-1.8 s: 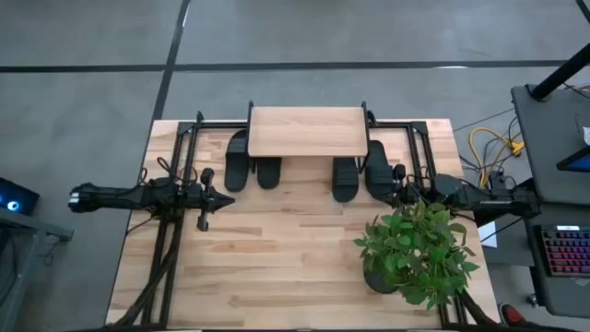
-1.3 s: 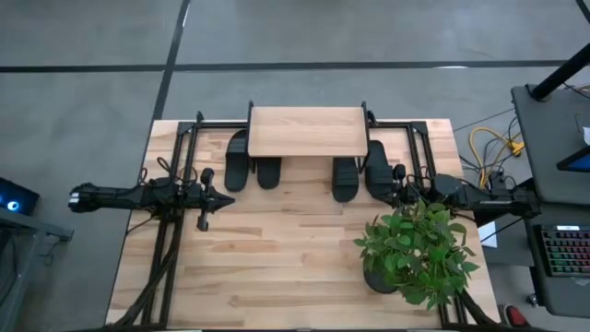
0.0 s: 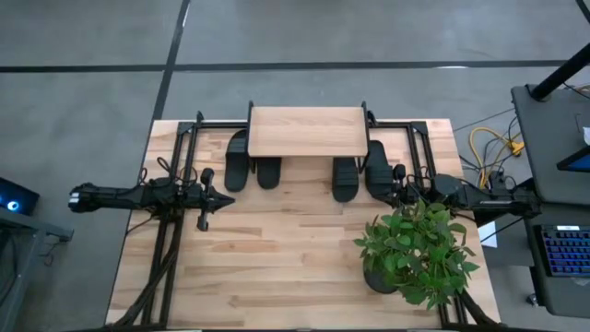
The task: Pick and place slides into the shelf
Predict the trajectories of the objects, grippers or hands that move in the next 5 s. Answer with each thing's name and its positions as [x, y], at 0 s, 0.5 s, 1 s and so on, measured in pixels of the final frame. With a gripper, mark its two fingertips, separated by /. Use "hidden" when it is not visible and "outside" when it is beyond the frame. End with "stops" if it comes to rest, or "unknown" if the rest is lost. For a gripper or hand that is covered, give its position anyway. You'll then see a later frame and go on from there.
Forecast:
robot's left gripper: [234, 201]/[234, 201] [234, 201]/[234, 201] [234, 201]/[234, 201] [234, 201]/[234, 201] [234, 201]/[234, 201] [233, 196]/[233, 196] [231, 184]/[232, 190] stops
robot's right gripper: [372, 196]/[372, 196] [372, 196]/[372, 196] [372, 196]/[372, 195] [372, 196]/[372, 196] [372, 196]/[372, 195] [376, 189]/[376, 189] [375, 178]/[376, 169] [370, 177]/[372, 166] [364, 181]/[367, 171] [366, 183]/[368, 172] [374, 190]/[376, 175]

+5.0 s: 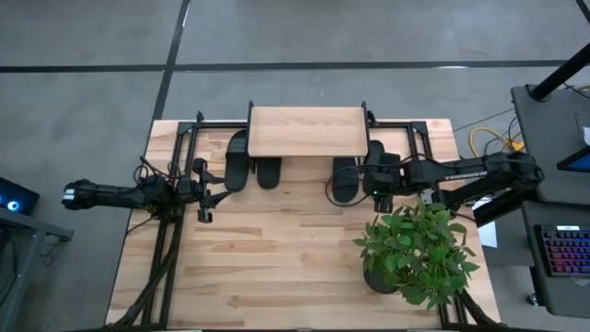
black slide sandal: [378, 171] [378, 171] [378, 171] [378, 170] [380, 171] [383, 176] [384, 184] [385, 188] [386, 190] [384, 193] [378, 191]
robot's right gripper: [374, 190]/[376, 175] [376, 191]/[377, 178] [378, 186]/[379, 174] [380, 183]/[380, 171] [380, 179]/[380, 179] [386, 180]/[386, 180] [389, 180]/[389, 180] [391, 178]/[391, 178] [386, 180]/[386, 180] [379, 185]/[379, 185] [375, 183]/[375, 183]

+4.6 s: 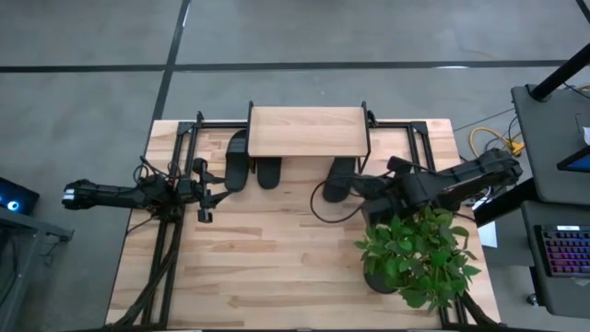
black slide sandal: [383, 194] [377, 190] [363, 183] [340, 177] [320, 175] [313, 179] [313, 179] [312, 182] [307, 177] [298, 159] [297, 167]
robot's left gripper: [232, 182]/[233, 192] [232, 182]/[233, 192] [232, 182]/[233, 192] [234, 181]/[235, 191] [248, 170]/[251, 188] [271, 163]/[275, 181] [281, 168]/[283, 187] [293, 175]/[293, 184] [287, 175]/[288, 177] [270, 165]/[271, 167] [272, 170]/[272, 173]
robot's right gripper: [378, 185]/[378, 185] [374, 182]/[374, 182] [368, 178]/[368, 178] [350, 173]/[350, 173] [338, 168]/[338, 168] [333, 173]/[333, 173] [333, 173]/[333, 173] [332, 173]/[332, 173] [330, 169]/[330, 166] [337, 180]/[336, 162] [335, 175]/[335, 155]

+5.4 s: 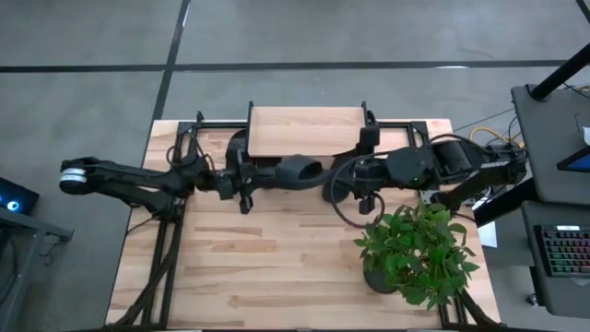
black slide sandal: [297, 173] [300, 173] [302, 172] [301, 165] [299, 157] [297, 150] [296, 150] [295, 152] [294, 157] [295, 168] [298, 170]
robot's left gripper: [272, 175]/[272, 177] [277, 174]/[278, 176] [281, 173]/[282, 176] [275, 156]/[279, 172] [270, 150]/[275, 169] [273, 141]/[280, 159] [272, 137]/[279, 155] [284, 144]/[286, 152] [283, 148]/[284, 151] [286, 159]/[286, 161] [288, 159]/[288, 162]
robot's right gripper: [332, 178]/[332, 157] [328, 183]/[327, 169] [325, 179]/[325, 176] [326, 166]/[326, 163] [315, 164]/[315, 161] [316, 162]/[316, 159] [317, 161]/[317, 159] [317, 162]/[317, 159] [320, 168]/[320, 160] [325, 179]/[324, 168] [318, 180]/[317, 169]

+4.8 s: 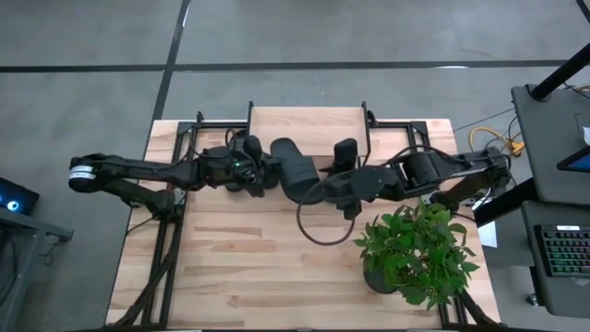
black slide sandal: [297, 172] [300, 169] [302, 167] [304, 165] [305, 160] [315, 139] [308, 132] [303, 126] stops
robot's left gripper: [287, 159]/[287, 162] [294, 159]/[294, 161] [297, 153]/[297, 155] [297, 154]/[297, 156] [295, 149]/[297, 157] [290, 149]/[292, 162] [290, 150]/[293, 163] [293, 142]/[296, 154] [292, 136]/[295, 148] [301, 135]/[304, 146] [303, 138]/[304, 143]
robot's right gripper: [321, 181]/[320, 171] [316, 177]/[315, 167] [322, 178]/[321, 167] [321, 169]/[320, 161] [321, 155]/[321, 155] [322, 138]/[322, 138] [317, 127]/[317, 127] [310, 125]/[310, 125] stops

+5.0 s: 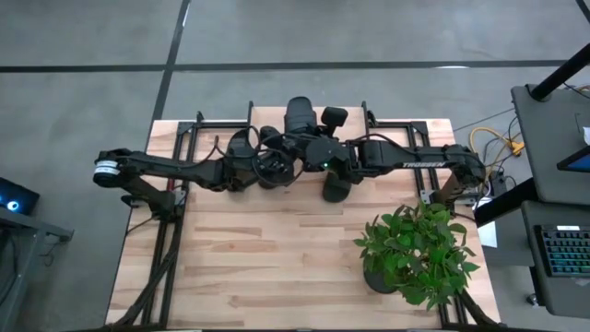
black slide sandal: [300, 128] [295, 124] [291, 120] [284, 136] [274, 134] [272, 135] stops
robot's left gripper: [303, 138]/[304, 143] [300, 140]/[300, 140] [294, 139]/[295, 140] [286, 154]/[286, 155] [279, 152]/[279, 153] [277, 152]/[277, 153] [275, 152]/[274, 155] [273, 149]/[272, 161] [271, 153]/[270, 167] [270, 160]/[268, 175] [263, 143]/[266, 157]
robot's right gripper: [308, 125]/[308, 125] [310, 124]/[312, 120] [324, 115]/[329, 106] [333, 120]/[339, 111] [333, 123]/[338, 115] stops

